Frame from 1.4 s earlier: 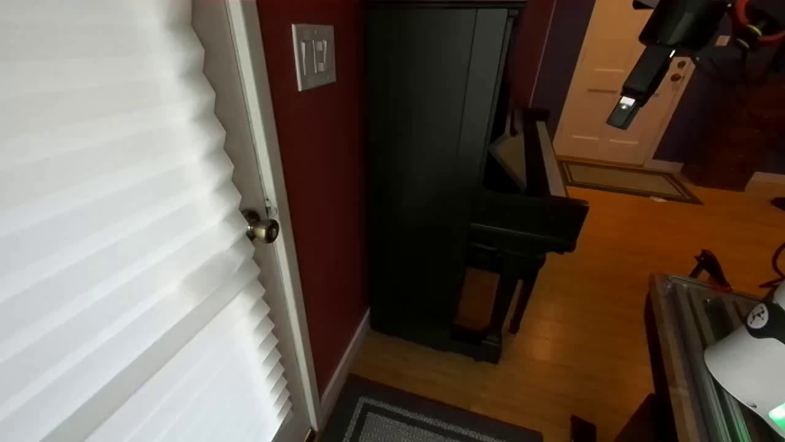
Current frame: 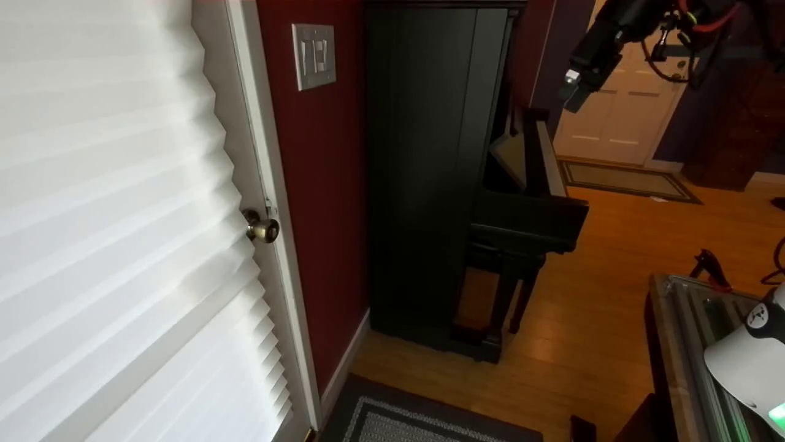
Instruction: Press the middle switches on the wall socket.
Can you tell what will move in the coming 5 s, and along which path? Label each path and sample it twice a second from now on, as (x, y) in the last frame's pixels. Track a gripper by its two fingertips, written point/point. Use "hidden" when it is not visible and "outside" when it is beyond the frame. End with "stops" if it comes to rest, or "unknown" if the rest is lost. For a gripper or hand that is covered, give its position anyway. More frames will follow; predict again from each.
gripper: (569, 113)/(559, 103) (505, 85)/(494, 69) (452, 57)/(441, 39) (437, 51)/(426, 33) (431, 53)/(418, 36) (400, 57)/(378, 38) (380, 45)/(368, 36) (349, 47)/(349, 47) (333, 49)/(332, 48) (323, 50)/(323, 50) (323, 50)/(322, 50)

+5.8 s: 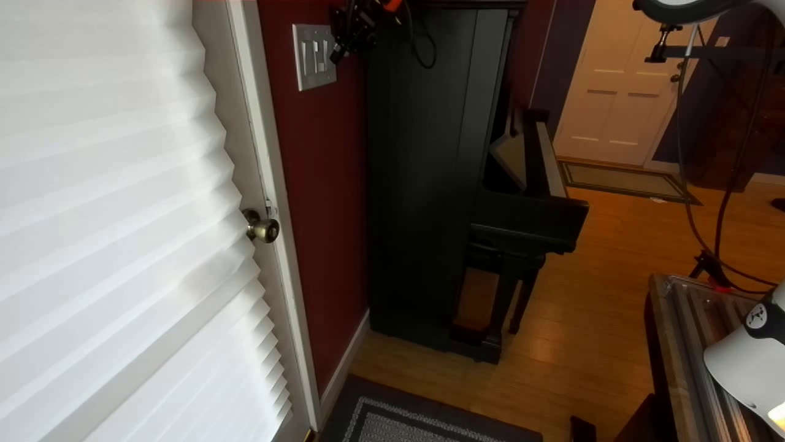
gripper: (333, 63)/(332, 63) (334, 72)/(333, 72) (330, 71)/(330, 71) (327, 68)/(327, 68) (326, 67)/(326, 67) (326, 68)/(326, 68) (325, 78)/(325, 78) (322, 69)/(322, 68) stops

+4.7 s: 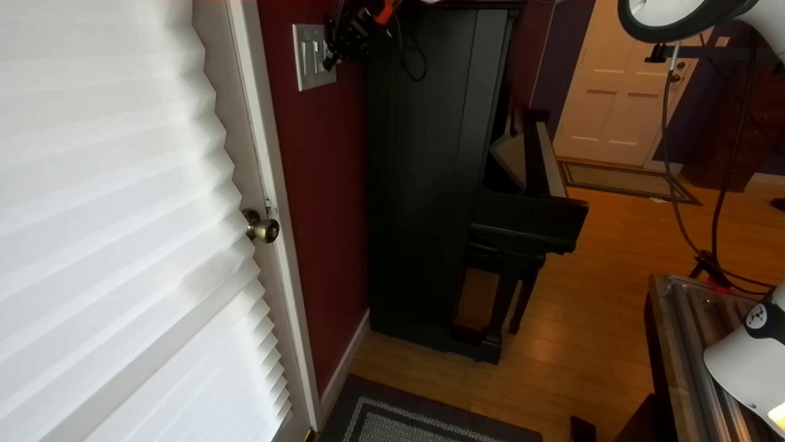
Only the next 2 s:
gripper: (325, 70)/(325, 70) (324, 70)/(324, 69) (329, 75)/(329, 75) (376, 52)/(364, 48) outside

